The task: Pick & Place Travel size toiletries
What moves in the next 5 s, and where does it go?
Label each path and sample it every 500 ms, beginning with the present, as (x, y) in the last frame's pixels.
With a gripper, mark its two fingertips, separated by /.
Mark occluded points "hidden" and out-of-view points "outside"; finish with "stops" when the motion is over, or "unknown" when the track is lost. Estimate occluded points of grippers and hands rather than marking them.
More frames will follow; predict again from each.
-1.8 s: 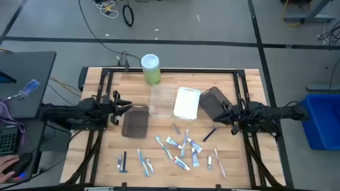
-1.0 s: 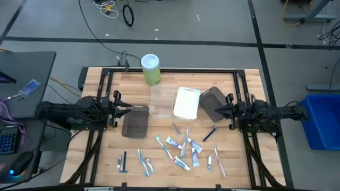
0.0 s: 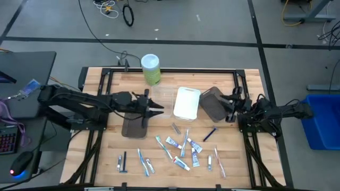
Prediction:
blue toothbrush: (143, 162) (143, 162) (143, 162) (143, 162) hidden hidden hidden (135, 118) (137, 120) stops
silver nail clipper: (150, 166) (150, 166) (150, 166) (150, 166) (155, 159) (160, 152) stops
robot's left gripper: (165, 108)/(165, 112) (173, 120)/(172, 124) (157, 143)/(156, 148) (144, 159)/(140, 166) (143, 158)/(139, 163) (142, 150)/(142, 151) (135, 119)/(136, 120) (133, 120)/(135, 121) (134, 118)/(137, 120) (139, 113)/(142, 115) (138, 109)/(141, 110)
robot's right gripper: (219, 100)/(220, 96) (206, 102)/(208, 95) (205, 98)/(207, 92) (211, 91)/(213, 86) (211, 90)/(213, 86) (205, 93)/(206, 89) (188, 103)/(189, 99) stops

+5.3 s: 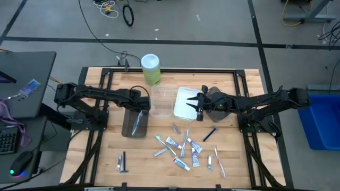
blue toothbrush: (137, 122) (137, 119) (137, 116) stops
dark gray plastic container: (135, 121) (135, 118) (135, 114) stops
dark blue razor: (124, 162) (124, 162) (124, 162) (124, 162) (124, 162) (124, 162) (124, 162) (124, 162) (142, 143) (160, 119) (162, 99)
robot's left gripper: (135, 107)/(138, 108) (134, 102)/(137, 103) (130, 96)/(133, 98) (135, 105)/(138, 107) (130, 137)/(133, 139) (122, 156)/(127, 158) (122, 157)/(127, 158) (126, 156)/(127, 156) (147, 148)/(148, 148) (165, 106)/(166, 107) (163, 97)/(164, 98)

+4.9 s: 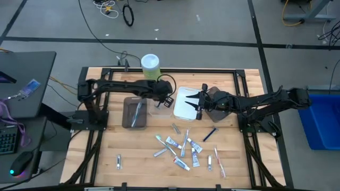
robot's left gripper: (163, 96)/(164, 97) (162, 96)/(164, 98) (157, 92)/(159, 95) (149, 92)/(150, 96) (157, 103)/(157, 107) stops
robot's right gripper: (185, 101)/(186, 97) (185, 102)/(186, 97) (186, 102)/(187, 98) (185, 117)/(186, 111) (181, 132)/(181, 124) (175, 135)/(177, 128) (177, 133)/(180, 126) (178, 134)/(179, 132) (183, 126)/(183, 124) (190, 104)/(191, 102) (189, 104)/(191, 100)

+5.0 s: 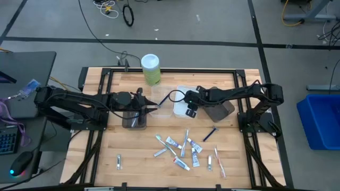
blue and white toothpaste tube: (195, 145) (195, 145) (195, 145) (195, 145) (195, 145) (195, 145) (194, 136) hidden hidden (214, 107) (214, 107)
robot's left gripper: (157, 105)/(157, 109) (157, 105)/(157, 109) (157, 103)/(158, 107) (158, 102)/(158, 106) (158, 102)/(158, 106) (157, 103)/(158, 106) (157, 103)/(158, 107) (157, 103)/(158, 107) (157, 103)/(158, 107) (160, 113)/(160, 117) (169, 130)/(168, 134)
robot's right gripper: (189, 104)/(191, 100) (186, 108)/(189, 101) (192, 133)/(192, 126) (196, 147)/(196, 139) (192, 146)/(192, 138) (192, 144)/(192, 139) (191, 137)/(191, 135) (211, 104)/(212, 102) (210, 106)/(213, 102) (192, 102)/(195, 97) (192, 99)/(194, 95)

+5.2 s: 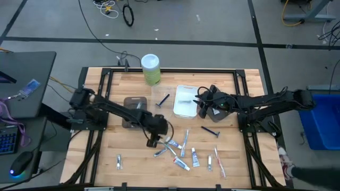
green and white toothbrush: (166, 145) (166, 145) (165, 145) hidden hidden (137, 115) stops
robot's left gripper: (163, 134)/(162, 139) (161, 139)/(159, 144) (160, 140)/(159, 143) (159, 139)/(158, 141) (143, 126)/(143, 128) (129, 116)/(130, 117) (133, 116)/(135, 118) (138, 111)/(140, 116) (170, 124)/(169, 130) (157, 117)/(156, 123) (170, 103)/(171, 108)
robot's right gripper: (193, 100)/(195, 96) (193, 100)/(195, 97) (193, 100)/(195, 97) (193, 100)/(195, 97) (193, 100)/(195, 97) (193, 100)/(195, 97) (193, 100)/(195, 97) (192, 102)/(194, 99) (191, 105)/(193, 99) (191, 108)/(193, 102) (190, 117)/(191, 110)

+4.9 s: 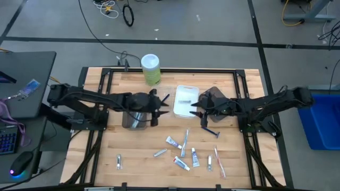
dark blue razor: (210, 131) (210, 131) (210, 131) (210, 132) (206, 131) (194, 121) (182, 111) (171, 102) (169, 100) stops
robot's left gripper: (169, 106)/(169, 111) (170, 96)/(171, 101) (169, 97)/(171, 102) (169, 97)/(170, 102) (169, 97)/(170, 102) (169, 97)/(171, 102) (170, 98)/(172, 103) (170, 99)/(171, 104) (171, 97)/(172, 102) (172, 99)/(173, 101) (168, 98)/(168, 100)
robot's right gripper: (190, 112)/(191, 106) (197, 133)/(198, 127) (203, 131)/(205, 125) (205, 131)/(207, 128) (200, 134)/(201, 134) (182, 104)/(182, 102) (169, 103)/(170, 101) (171, 98)/(171, 97) (167, 98)/(168, 96) (167, 98)/(168, 96) (173, 100)/(175, 95)

